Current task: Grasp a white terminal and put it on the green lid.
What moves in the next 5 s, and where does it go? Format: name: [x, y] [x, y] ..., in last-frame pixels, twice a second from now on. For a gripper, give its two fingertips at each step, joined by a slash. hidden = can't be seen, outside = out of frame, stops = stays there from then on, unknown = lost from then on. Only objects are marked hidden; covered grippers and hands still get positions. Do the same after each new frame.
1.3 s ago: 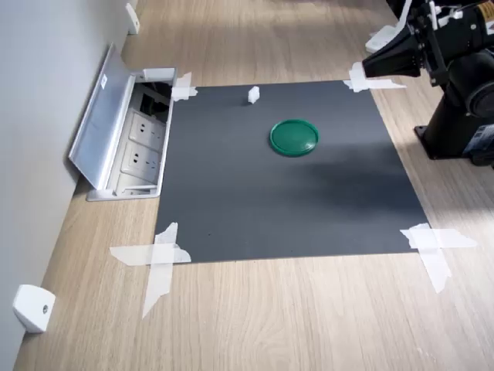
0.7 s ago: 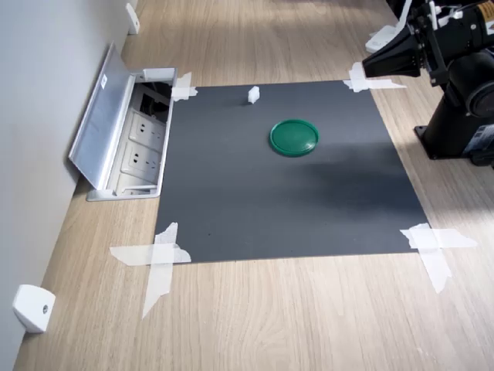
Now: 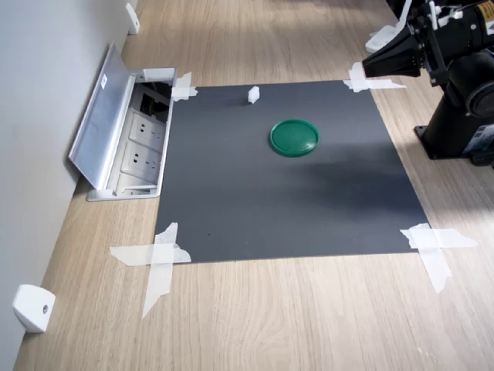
white terminal block: [254, 95] [254, 95] [254, 95] [254, 95] [254, 95] [254, 95] [254, 95] [254, 95] [254, 95] [254, 95] [253, 79]
black robot gripper: [363, 64]/[366, 75] outside outside [316, 16]/[323, 22] [298, 20]/[305, 25] [272, 12]/[288, 23] [242, 30]/[267, 47] [241, 61]/[268, 76] [243, 80]/[268, 93] [243, 95]/[267, 107] [247, 82]/[259, 89]

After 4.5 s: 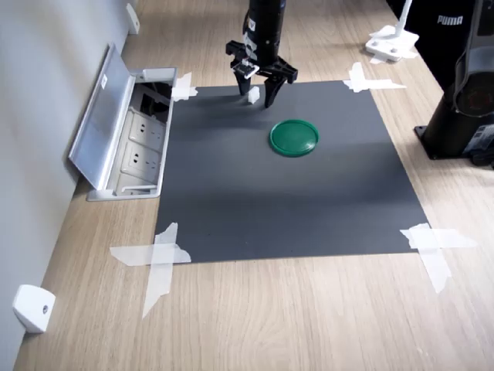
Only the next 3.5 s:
white terminal block: [254, 95] [253, 79] [270, 56] [297, 86] [300, 110] [297, 125] stops
black robot gripper: [243, 95]/[267, 107] [247, 82]/[259, 89] [265, 61]/[275, 66] [292, 91]/[301, 96] [295, 115]/[304, 119] [289, 128]/[302, 134] [260, 68]/[280, 87] outside

